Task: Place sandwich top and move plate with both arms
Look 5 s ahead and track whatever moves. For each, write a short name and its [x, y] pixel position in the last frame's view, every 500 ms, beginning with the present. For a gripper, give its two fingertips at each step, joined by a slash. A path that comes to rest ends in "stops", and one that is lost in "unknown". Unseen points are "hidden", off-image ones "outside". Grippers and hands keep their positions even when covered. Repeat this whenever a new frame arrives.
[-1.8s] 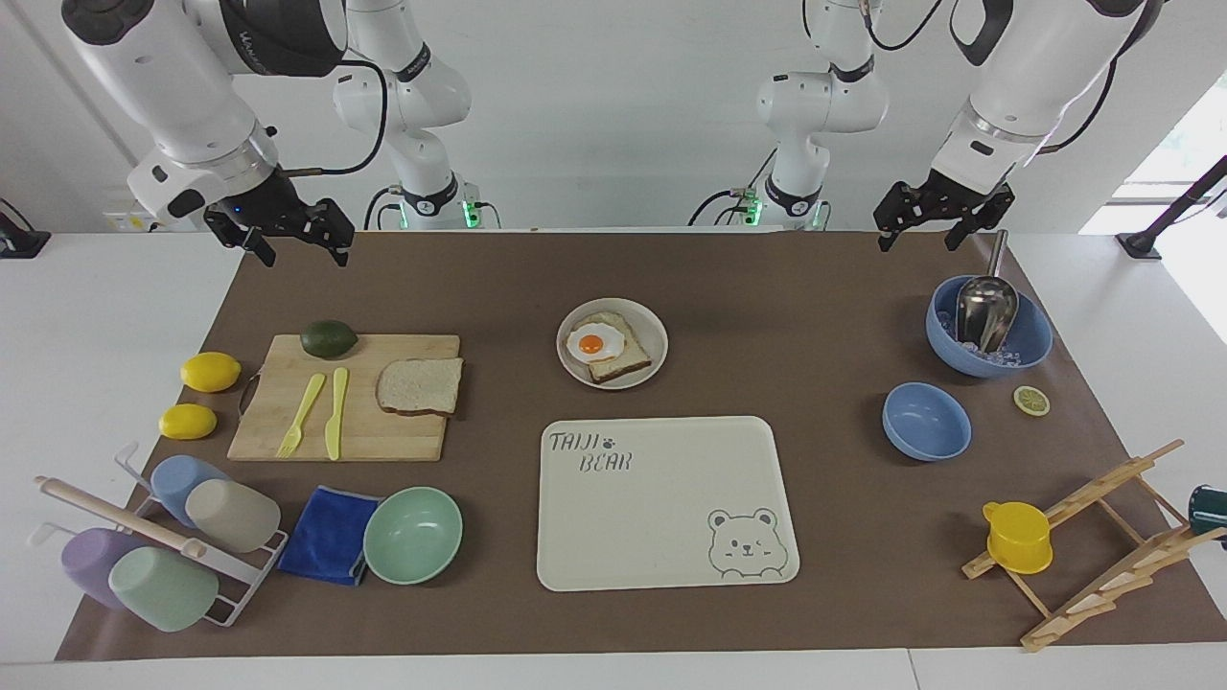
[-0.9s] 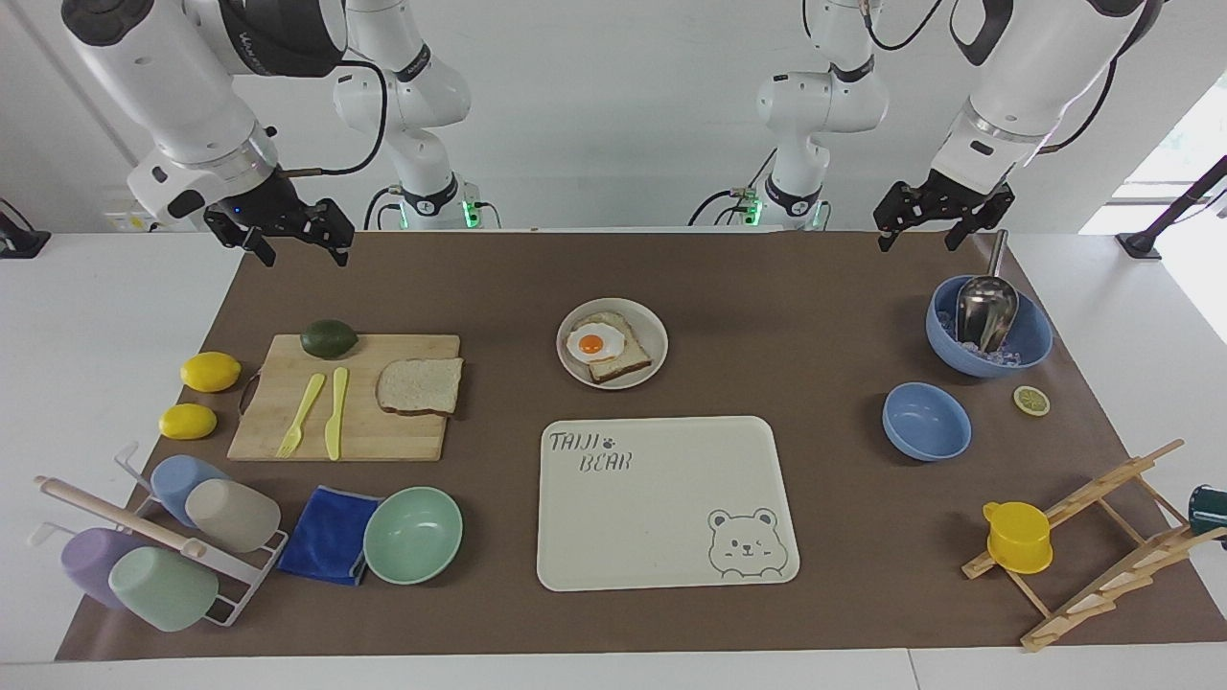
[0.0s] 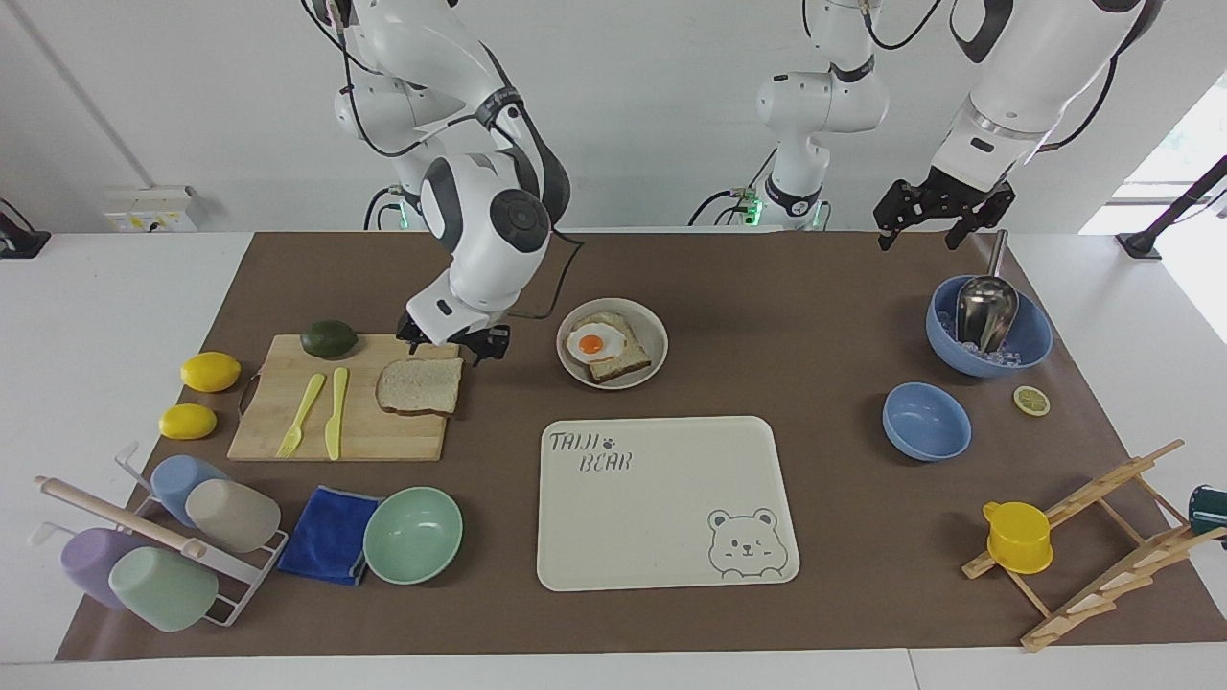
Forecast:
plain bread slice: [418, 385] [418, 385] [418, 385] [417, 385] [419, 375] [462, 330] [525, 319] [579, 339] [596, 334] [606, 337] [613, 341]
robot's right gripper: [413, 347]/[470, 359] [428, 371]/[478, 384] [427, 378]/[471, 387] [431, 375]/[464, 382] [443, 373]/[450, 375] [484, 301]/[488, 303] [561, 305]/[566, 306] [601, 316]/[606, 316] [620, 314]/[624, 314] [615, 317]/[645, 319] [559, 307]/[614, 314]

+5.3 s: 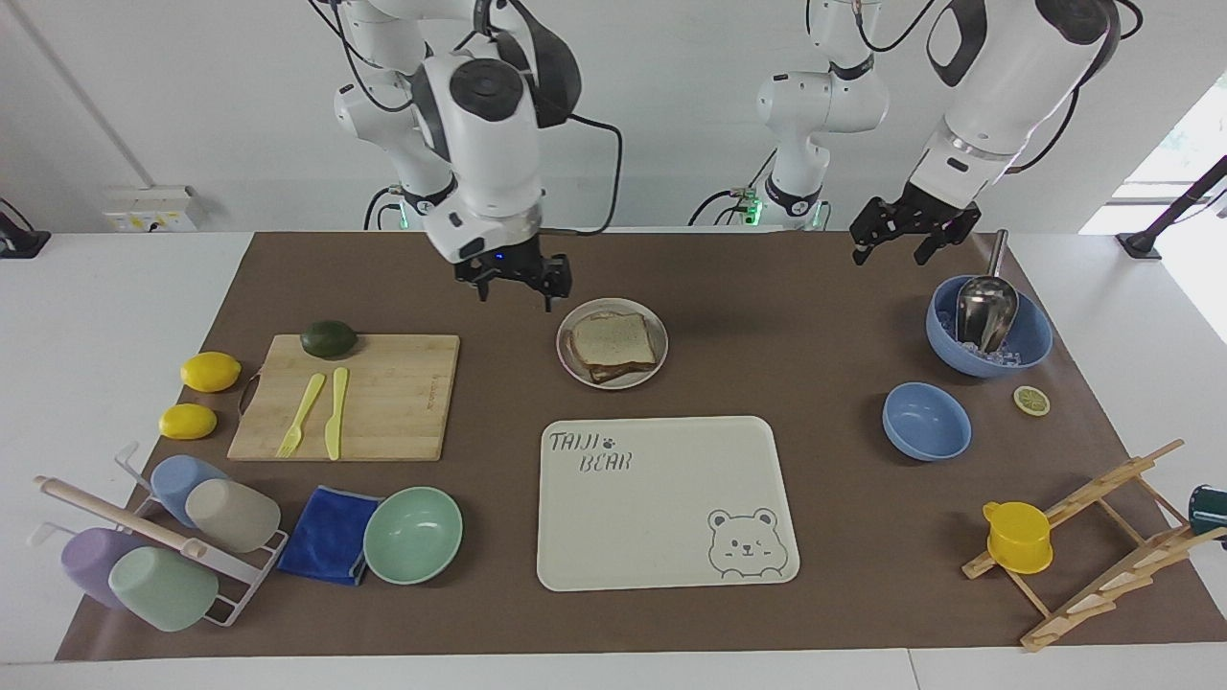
plain bread slice: [613, 341] [613, 341] [613, 341] [613, 341] [613, 341] [613, 341] [613, 341] [607, 339] [625, 350] [665, 391] [683, 456]
round white plate: [612, 343] [612, 343] [612, 343] [612, 343] [612, 343] [612, 343] [611, 343] [608, 341] [626, 350] [664, 386] [681, 449]
bread slice with fried egg: [610, 347] [610, 347] [610, 347] [610, 347] [610, 347] [610, 347] [609, 347] [606, 345] [622, 355] [657, 392] [674, 453]
robot's left gripper: [833, 273]/[888, 272] [723, 308]/[773, 310] [669, 327]/[714, 329] [657, 329]/[696, 330] [652, 326]/[685, 328] [649, 332]/[681, 333] [650, 334]/[664, 334] [654, 336]/[657, 336] [675, 339]/[677, 339] [725, 375]/[727, 375] [739, 461]/[741, 460]
robot's right gripper: [434, 289]/[495, 301] [323, 260]/[386, 271] [301, 252]/[365, 260] [273, 253]/[337, 260] [263, 253]/[327, 259] stops

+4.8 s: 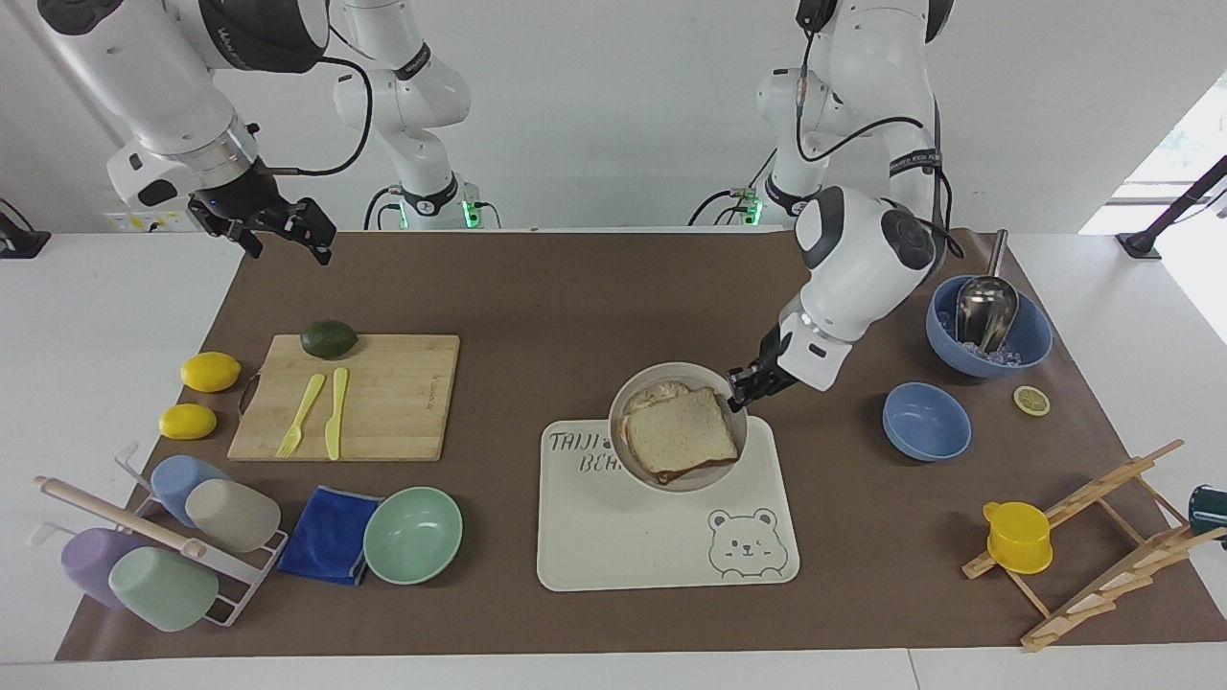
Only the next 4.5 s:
plain bread slice: [681, 433] [688, 499] [675, 506] stops
round white plate: [679, 426] [686, 493] [674, 500] stops
bread slice with fried egg: [671, 431] [678, 495] [666, 504] stops
robot's left gripper: [738, 436]/[741, 436] [743, 479]/[746, 479] [726, 477]/[729, 476] [726, 482]/[759, 473] [839, 446]/[885, 432] [902, 347]/[958, 341] [878, 263]/[938, 262] [875, 274]/[936, 273] [884, 260]/[946, 260] [883, 261]/[945, 261]

